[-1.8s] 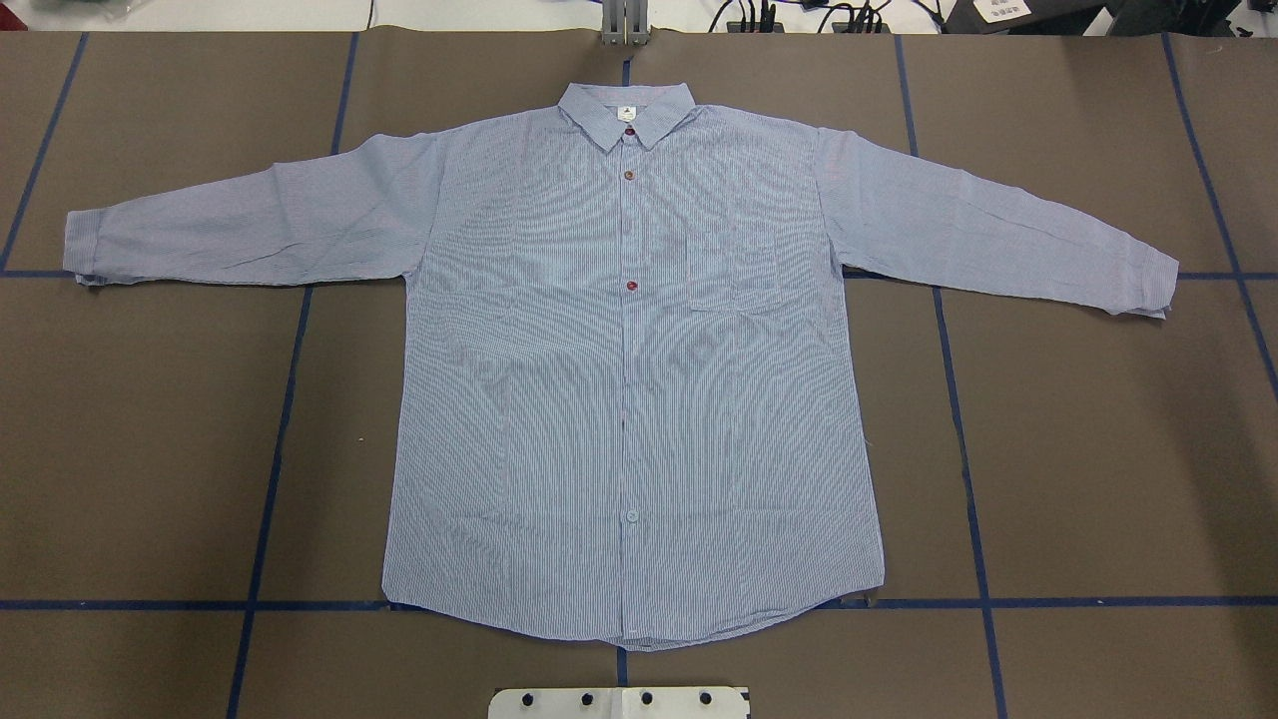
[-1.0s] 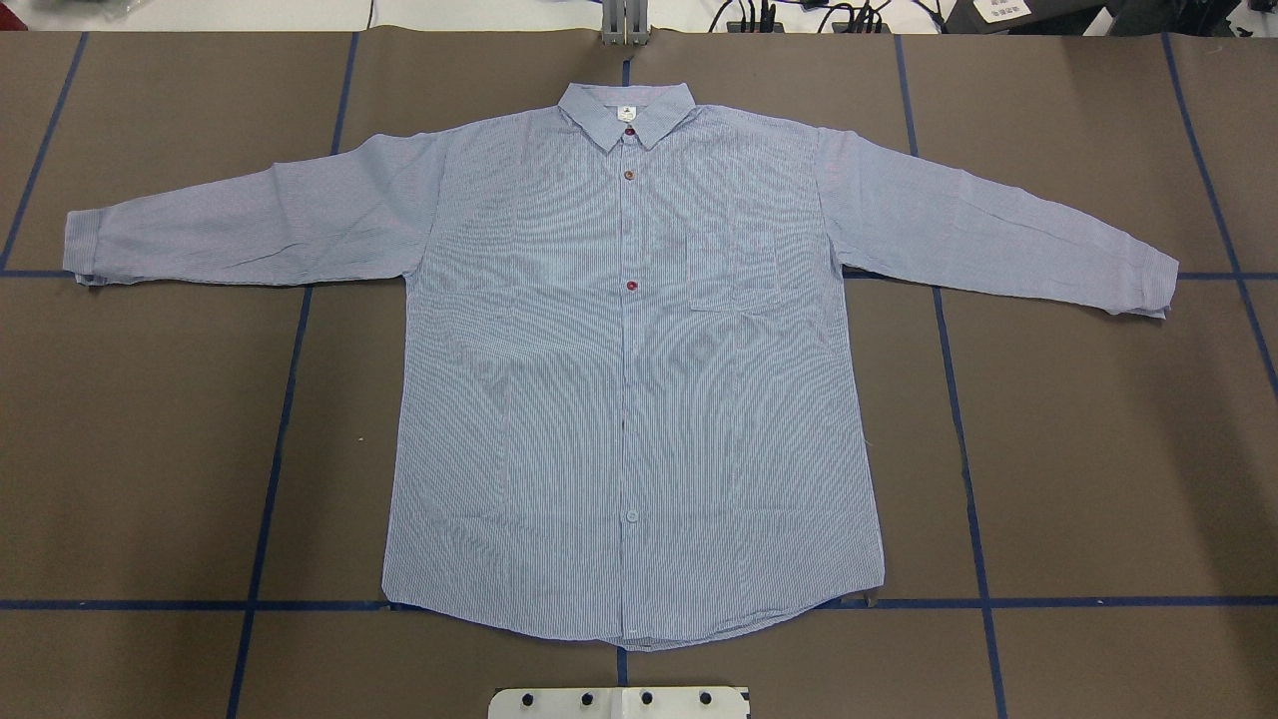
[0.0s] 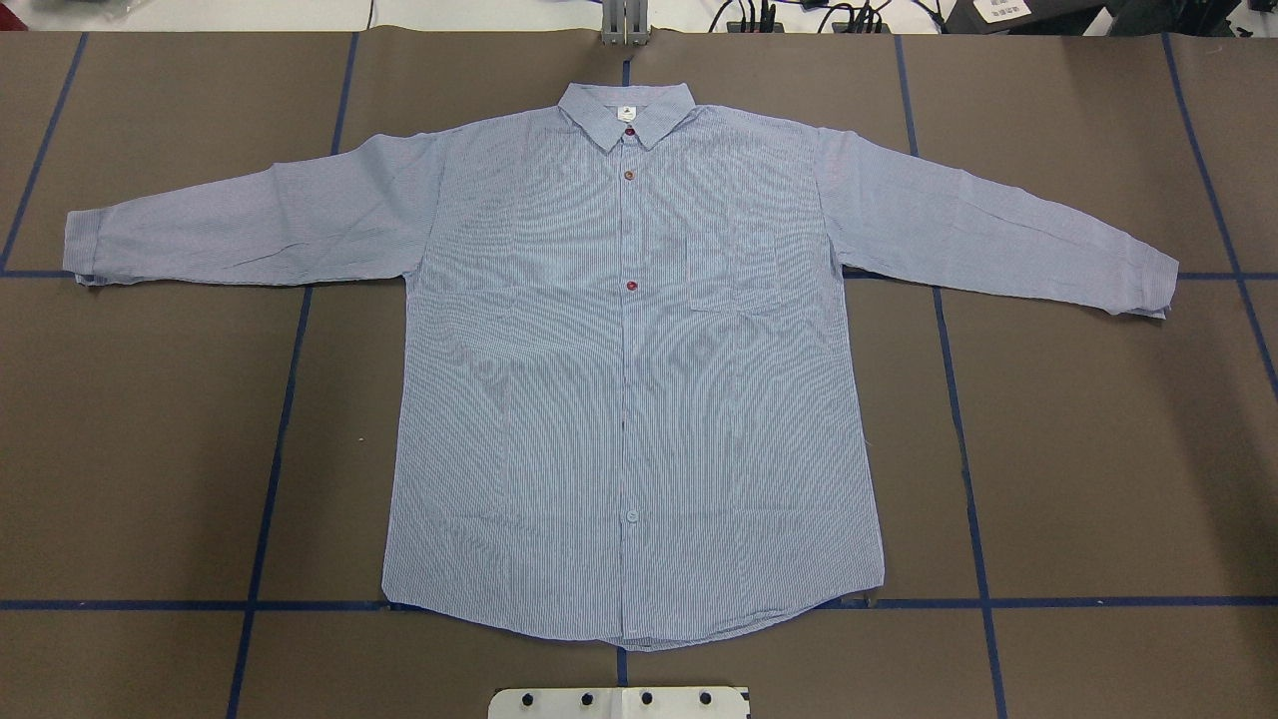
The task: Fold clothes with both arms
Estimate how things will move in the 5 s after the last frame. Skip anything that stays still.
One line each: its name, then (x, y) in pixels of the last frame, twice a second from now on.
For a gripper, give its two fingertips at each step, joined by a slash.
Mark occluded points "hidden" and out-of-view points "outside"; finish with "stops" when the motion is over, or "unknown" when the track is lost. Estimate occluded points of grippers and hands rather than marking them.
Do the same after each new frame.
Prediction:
light blue striped shirt: (627, 354) (627, 354) (627, 354) (627, 354) (627, 354) (627, 354) (627, 352) (626, 352) (609, 353) (594, 356) (581, 360)
robot's right gripper: outside outside (1216, 260)/outside (1153, 270)/(1209, 276) (1144, 282)/(1190, 287) (1137, 285)/(1173, 291) (1144, 288)/(1147, 288) (1119, 263)/(1119, 263) (963, 155)/(963, 155) (754, 106)/(754, 106) (621, 104)/(621, 104)

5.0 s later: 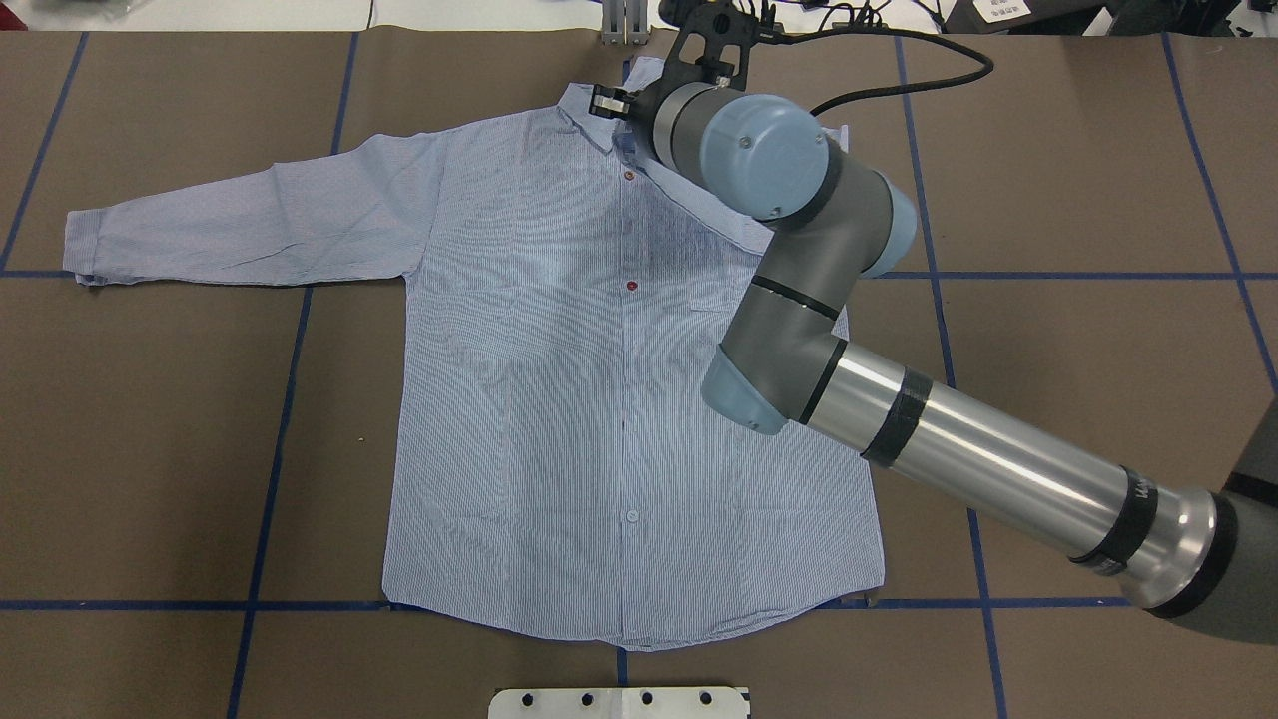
robot's left gripper: outside outside outside outside outside outside outside/(59, 236) (31, 238)/(82, 248) (49, 252)/(88, 260) (72, 261)/(107, 268) (105, 264)/(107, 264)
robot's right gripper: (622, 104)/(623, 104) (552, 151)/(552, 151) (502, 173)/(555, 186) (570, 122)/(647, 143) (815, 112)/(905, 115) (1094, 148)/(1186, 134) (1205, 160)/outside stops

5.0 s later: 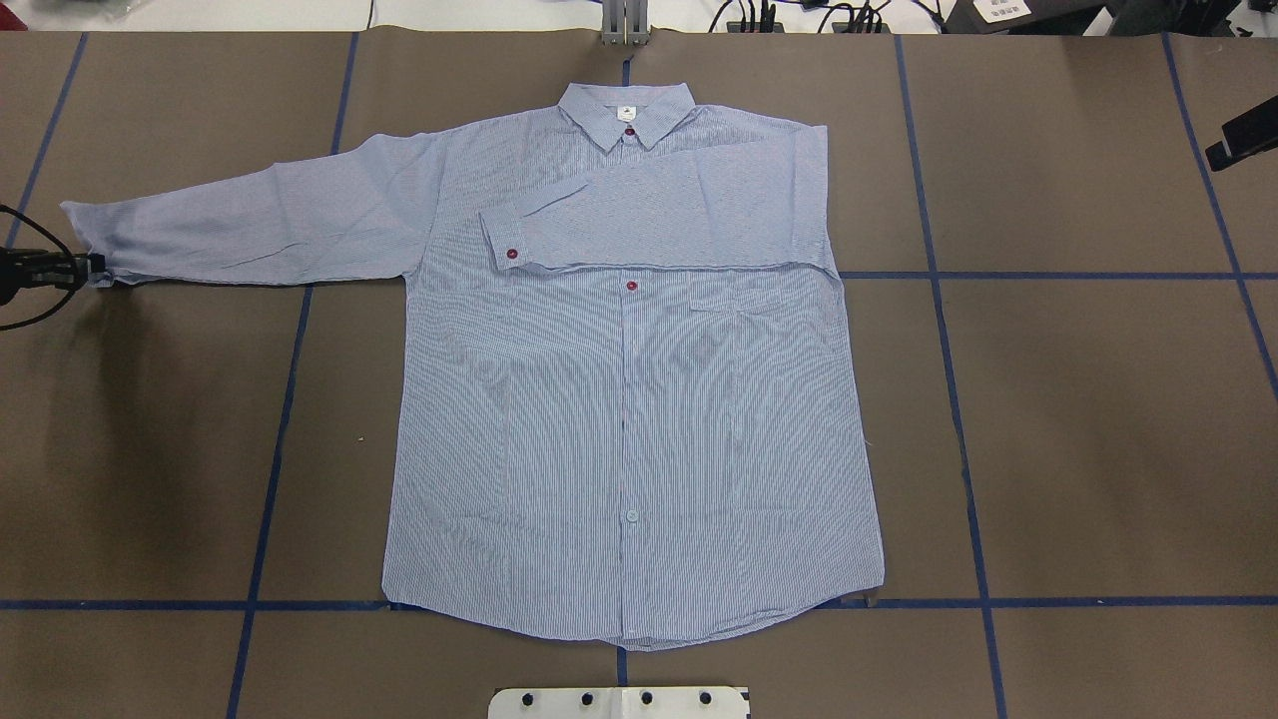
light blue striped shirt: (581, 364) (587, 364) (598, 365) (616, 373) (629, 380) stops
robot's left gripper: (104, 264)/(107, 264) (156, 246)/(158, 246) (244, 173)/(246, 173) (456, 161)/(458, 162) (599, 154)/(601, 155) (639, 200)/(645, 203) (702, 250)/(715, 255) (701, 242)/(726, 250) (543, 234)/(612, 255) (432, 261)/(505, 302) (351, 361)/(428, 386)
robot's right gripper: (1212, 159)/outside (1212, 160)/outside (1213, 161)/outside (1213, 161)/outside (1213, 163)/outside (1213, 162)/outside (1213, 163)/outside (1195, 154)/outside (1075, 174)/(1164, 178) (939, 270)/(1029, 283) (900, 395)/(990, 412)

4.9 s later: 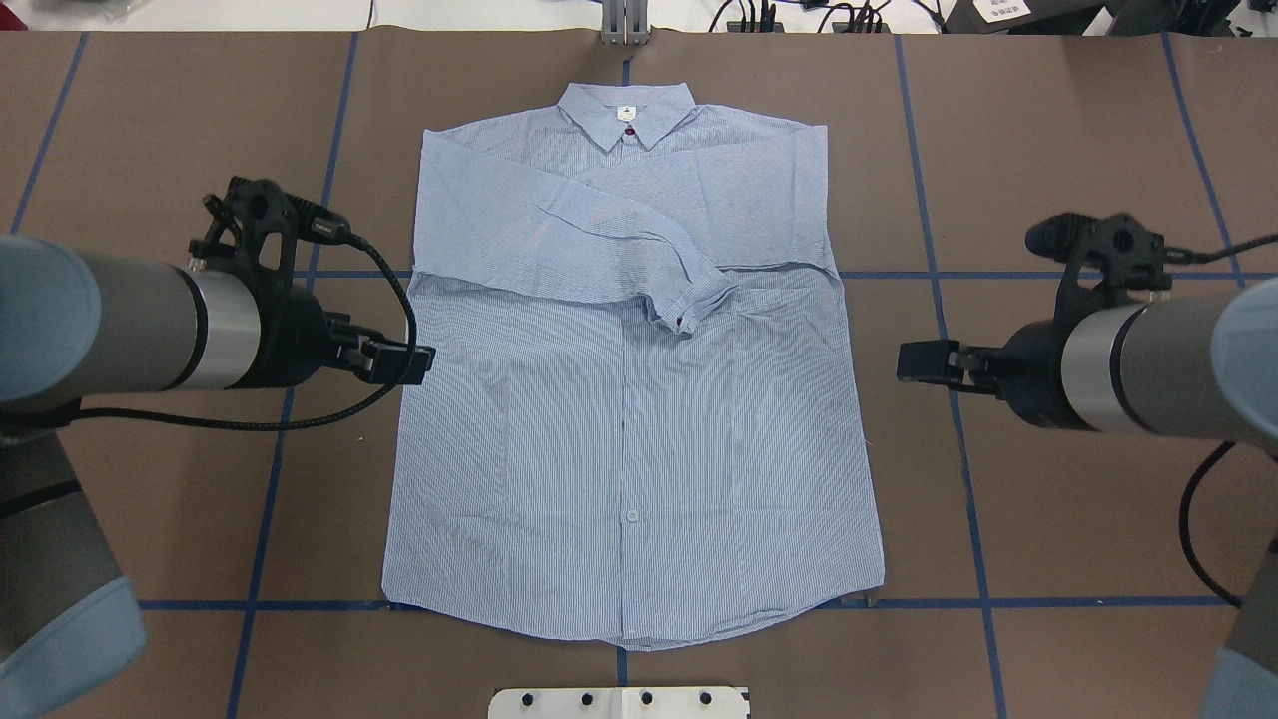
robot's left gripper: (354, 324)/(431, 355) (360, 451)/(436, 470) (356, 529)/(432, 540) (364, 566)/(431, 565) (375, 578)/(424, 575) (376, 579)/(422, 575) (380, 581)/(423, 578) (403, 581)/(408, 581) (411, 581)/(412, 581) (413, 579)/(415, 579) (420, 574)/(421, 574)
robot's right gripper: (903, 363)/(993, 380) (892, 429)/(981, 449) (892, 429)/(982, 449) (896, 429)/(985, 449) (896, 430)/(985, 450) (895, 432)/(984, 452) (894, 434)/(983, 453) (891, 441)/(981, 461) (881, 467)/(968, 487) (896, 492)/(974, 513) (895, 526)/(960, 549)

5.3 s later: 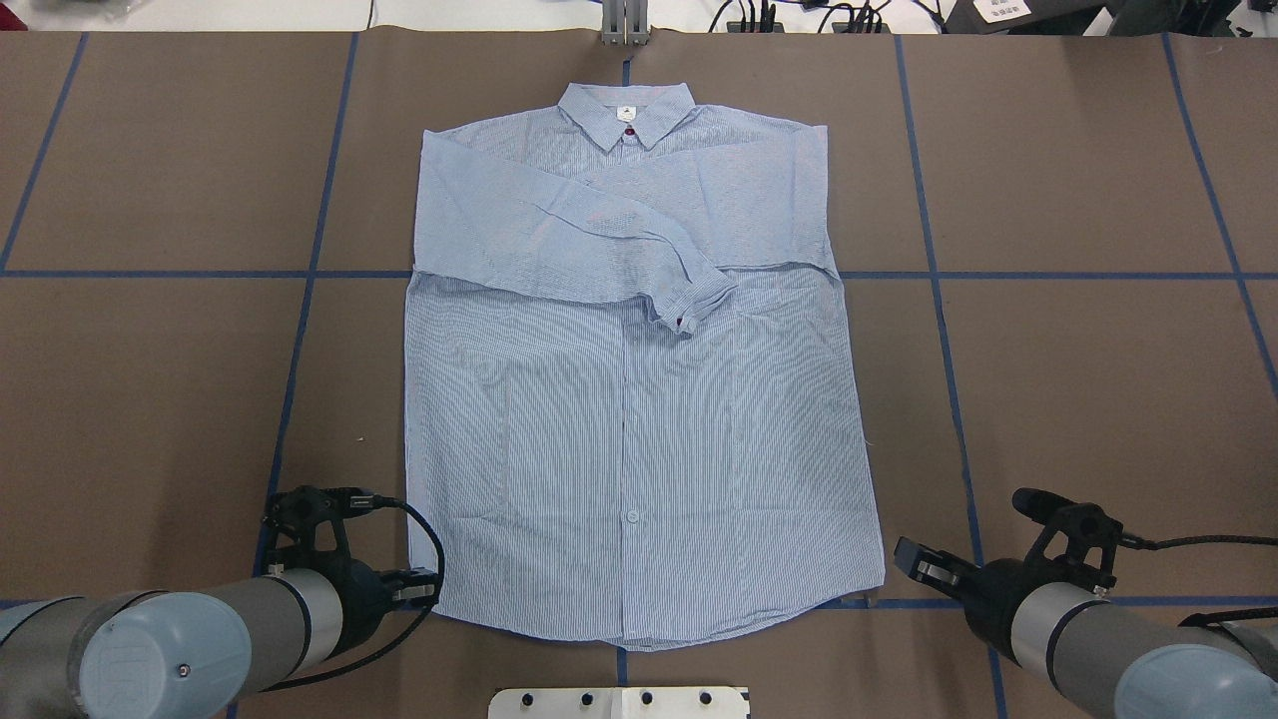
light blue striped shirt: (633, 383) (633, 383) (633, 383) (633, 383) (633, 383) (633, 383) (633, 383) (635, 415) (628, 480) (622, 408) (623, 353)
robot's left gripper: (422, 575)/(424, 575) (424, 577)/(425, 577) (423, 576)/(424, 576) (421, 576)/(422, 576) (420, 576)/(421, 576) (421, 575)/(422, 575) (422, 575)/(423, 575) (424, 582)/(425, 581) (334, 619)/(335, 619) (378, 475)/(379, 475) (378, 318)/(380, 318)
robot's right gripper: (895, 544)/(944, 563) (880, 558)/(908, 569) (865, 570)/(894, 580) (847, 569)/(877, 579) (861, 567)/(890, 576) (870, 571)/(881, 575) (872, 572)/(874, 573) (895, 565)/(897, 566) (958, 574)/(959, 574) (892, 461)/(894, 462) (879, 295)/(881, 295)

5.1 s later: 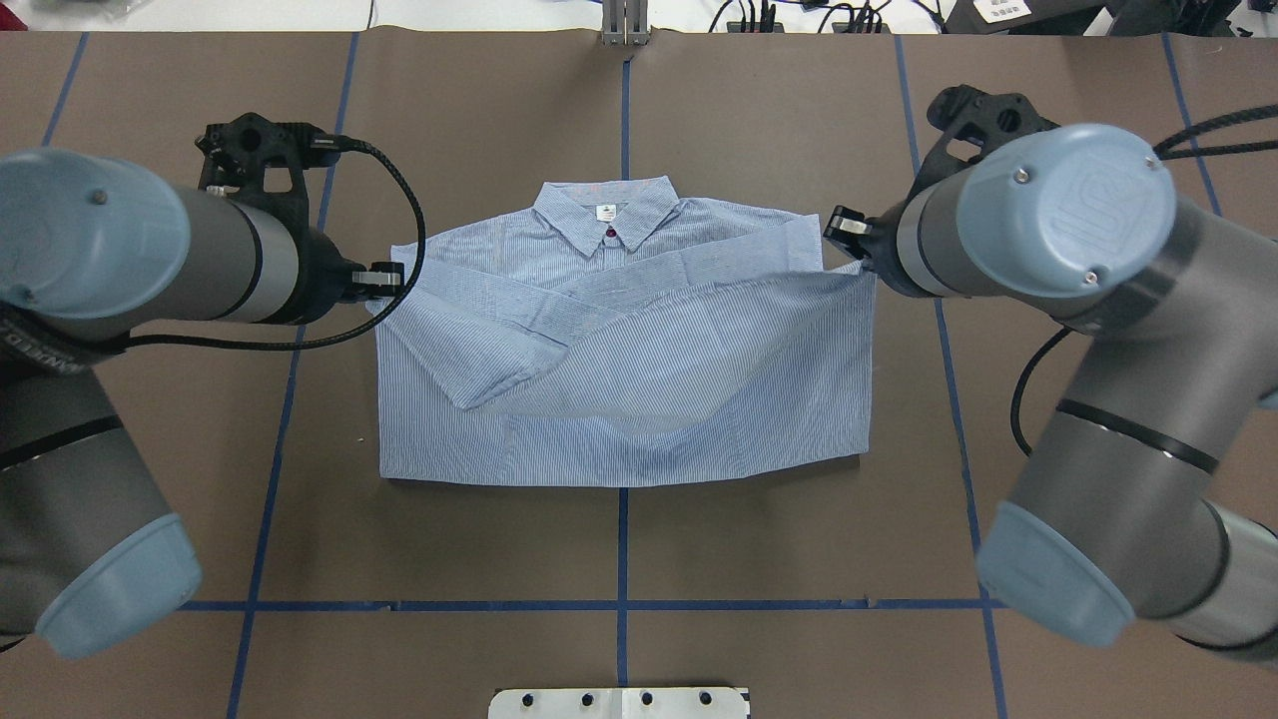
light blue striped shirt: (625, 344) (617, 322) (617, 304) (619, 305) (617, 304) (617, 304) (617, 304) (617, 304) (616, 303) (606, 298) (569, 285)
robot's left gripper: (376, 289)/(378, 289) (393, 203)/(394, 203) (404, 173)/(405, 173) (403, 181)/(404, 181) (383, 199)/(414, 211) (316, 279)/(380, 303) (351, 388)/(411, 403) (383, 416)/(424, 425) (403, 425)/(421, 429) (390, 393)/(391, 393) (327, 246)/(328, 247)
robot's right gripper: (870, 261)/(871, 262) (828, 178)/(829, 178) (817, 163)/(818, 163) (821, 168)/(823, 169) (806, 160)/(837, 170) (792, 150)/(860, 171) stops

